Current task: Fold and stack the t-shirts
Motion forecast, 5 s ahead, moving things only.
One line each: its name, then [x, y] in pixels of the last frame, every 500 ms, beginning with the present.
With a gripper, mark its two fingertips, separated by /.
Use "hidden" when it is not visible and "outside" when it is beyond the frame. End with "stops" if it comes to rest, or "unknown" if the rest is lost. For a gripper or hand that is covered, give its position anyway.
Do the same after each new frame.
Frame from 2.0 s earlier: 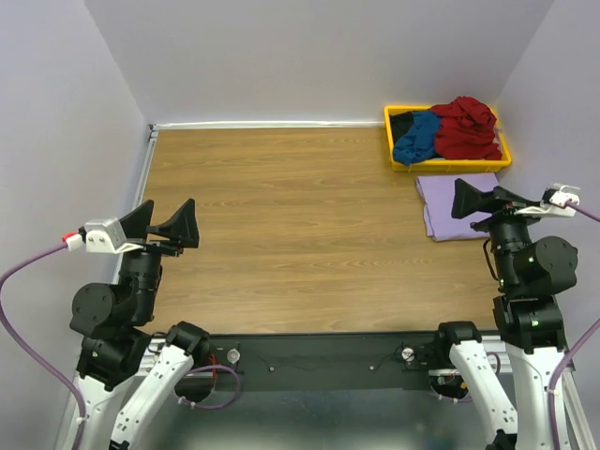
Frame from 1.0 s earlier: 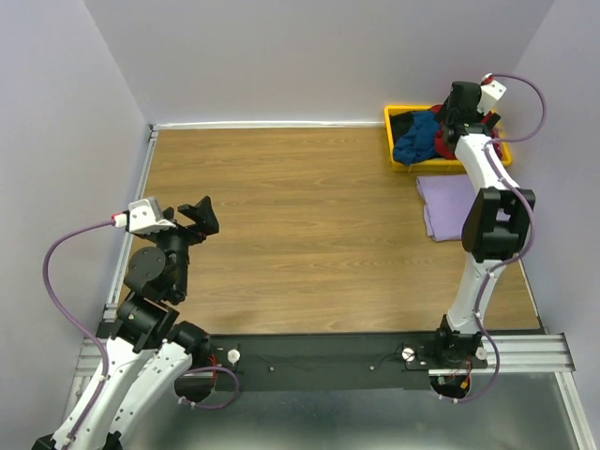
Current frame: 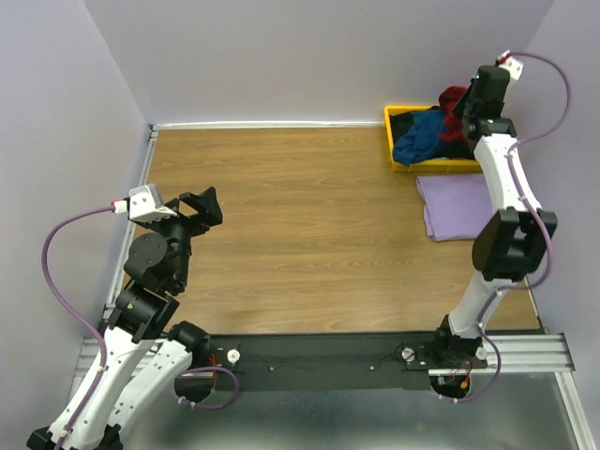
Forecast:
red t-shirt: [464, 117] [314, 202] [273, 237] [265, 244] [266, 243] [266, 241] [269, 225] [283, 217] [283, 217] [283, 216] [272, 183]
robot's left gripper: [180, 197]/[212, 187] [176, 189]/[210, 184] [196, 209]/[227, 203] [227, 238]/[252, 225] [226, 254]/[245, 235] [224, 241]/[236, 230] [212, 192]/[213, 192] [193, 187]/[215, 177] [238, 236]/[257, 228] [249, 234]/[250, 233] [171, 103]/[171, 103]
robot's right gripper: [462, 105]/[462, 105] [264, 164]/[280, 158] [302, 222]/[321, 219] [323, 201]/[340, 201] [323, 203]/[339, 203] [329, 210]/[337, 210] [360, 228]/[360, 228] [366, 200]/[366, 200] [363, 209]/[363, 209] [363, 211]/[363, 211] [371, 141]/[371, 141]

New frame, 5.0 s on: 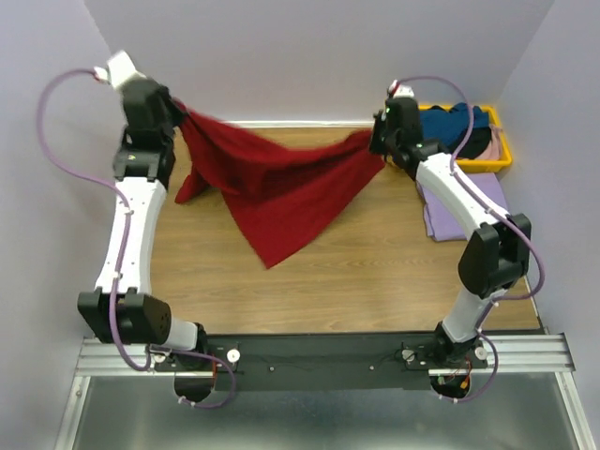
red t-shirt: [272, 183] [260, 173] [295, 190] [287, 242] [280, 258] stops
robot's left gripper: [171, 102]/[171, 102] [141, 113]/[141, 113] [126, 126]/[126, 126] [184, 164]/[191, 160] [191, 206]/[206, 197] [206, 253]/[215, 245] [216, 259]/[225, 253] [211, 263]/[220, 256] [220, 259]/[228, 254] [223, 257]/[231, 252] [222, 263]/[230, 258]
robot's right gripper: [372, 140]/[372, 140] [409, 110]/[409, 110] [437, 117]/[437, 117] [373, 162]/[388, 161] [366, 179]/[382, 180] [361, 202]/[376, 203] [359, 212]/[374, 213] [360, 219]/[374, 220] stops

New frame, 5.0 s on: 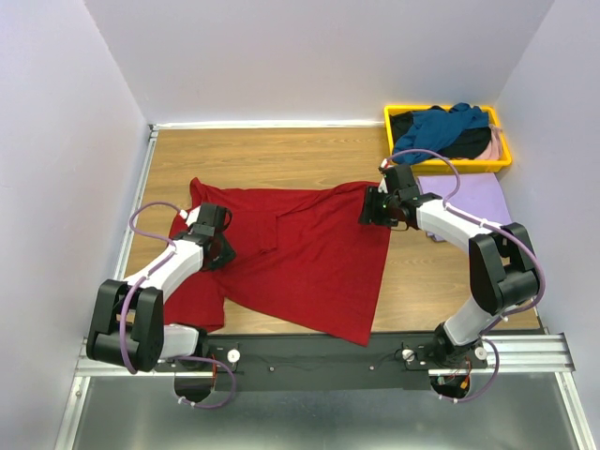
robot's left gripper: [222, 263]/[230, 258] [215, 261]/[223, 256] [219, 257]/[219, 257] [219, 255]/[219, 255] [221, 254]/[223, 253] [224, 253]/[224, 253] [198, 200]/[198, 200] [176, 200]/[176, 200] [173, 209]/[173, 209] [174, 207]/[174, 207] [181, 205]/[181, 205]
robot's right gripper: [360, 220]/[374, 221] [360, 220]/[374, 221] [360, 221]/[374, 222] [360, 221]/[374, 222] [360, 221]/[374, 222] [360, 221]/[374, 222] [371, 199]/[387, 200] [373, 200]/[385, 202] [374, 230]/[382, 232] [377, 212]/[388, 214] [375, 207]/[388, 203]

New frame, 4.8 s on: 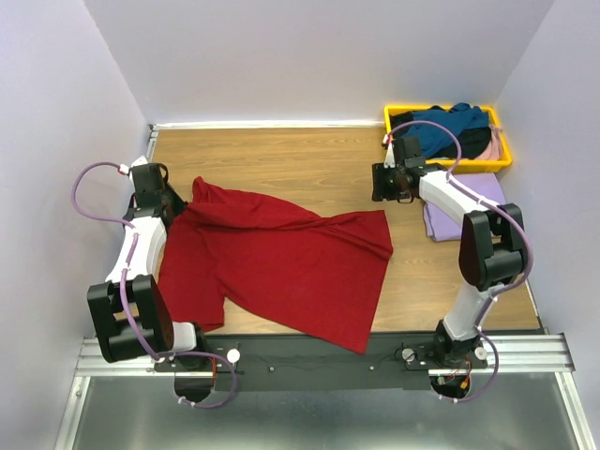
red t-shirt: [272, 267] [272, 267] [272, 267] [273, 266] [282, 192] [263, 110] [239, 153] [254, 222] [280, 236] [286, 227] [286, 231]
robot's left gripper: [178, 204]/[178, 204] [181, 203]/[181, 203] [182, 203]/[182, 203] [181, 199]/[181, 199] [154, 96]/[154, 96] outside outside [65, 32]/[65, 32] [188, 137]/[188, 137] [197, 130]/[197, 130] [191, 153]/[191, 153]
robot's right gripper: [374, 198]/[388, 197] [375, 212]/[386, 208] [375, 213]/[383, 209] [379, 209]/[379, 209] [393, 104]/[393, 104] [450, 32]/[450, 32] [485, 69]/[485, 69] [421, 98]/[421, 98] [383, 171]/[383, 171] [387, 159]/[387, 159] [391, 159]/[391, 159]

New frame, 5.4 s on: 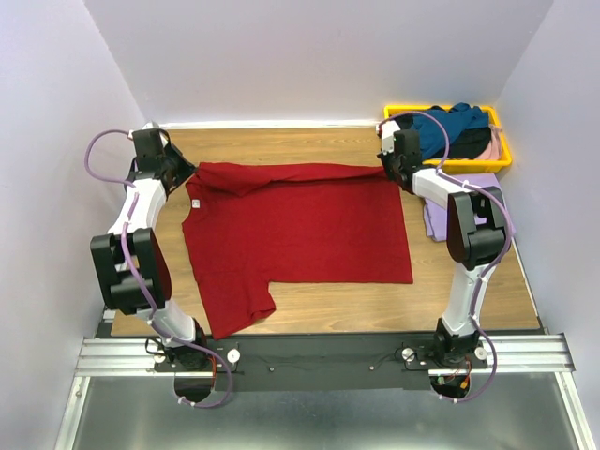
robot's left gripper: [195, 168]/[195, 168] [196, 176]/[196, 176] [194, 174]/[194, 174] [196, 185]/[196, 185] [198, 189]/[198, 189] [208, 208]/[208, 208] [217, 208]/[217, 208] [210, 180]/[210, 180] [213, 165]/[213, 165] [214, 168]/[214, 168] [215, 171]/[215, 171]
robot's right gripper: [393, 169]/[393, 169] [393, 177]/[394, 177] [389, 170]/[399, 167] [378, 173]/[388, 173] [372, 178]/[382, 179] [370, 181]/[380, 182] [347, 188]/[356, 189] [296, 200]/[302, 198] [250, 210]/[254, 206] [240, 213]/[245, 208] [244, 209]/[244, 209]

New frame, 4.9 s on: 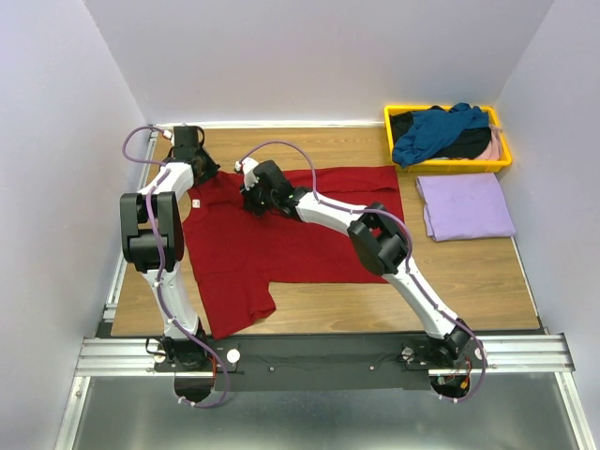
red t-shirt: [286, 235] [286, 235] [286, 235] [286, 235] [286, 235] [286, 235] [284, 235] [272, 235] stops
robot's left gripper: [215, 172]/[215, 172] [208, 168]/[208, 168] [209, 205]/[209, 205] [215, 239]/[215, 239] [207, 239]/[218, 229] [185, 183]/[197, 173] [190, 192]/[190, 192] [169, 197]/[169, 197] [160, 193]/[166, 189] [178, 196]/[185, 192] [188, 205]/[195, 201]
robot's right gripper: [243, 209]/[243, 209] [252, 210]/[252, 210] [264, 224]/[264, 224] [268, 227]/[268, 227] [273, 232]/[282, 219] [345, 190]/[360, 187] [356, 188]/[370, 188] [365, 191]/[378, 194] [368, 184]/[378, 189] [366, 165]/[374, 174] [367, 169]/[373, 177]

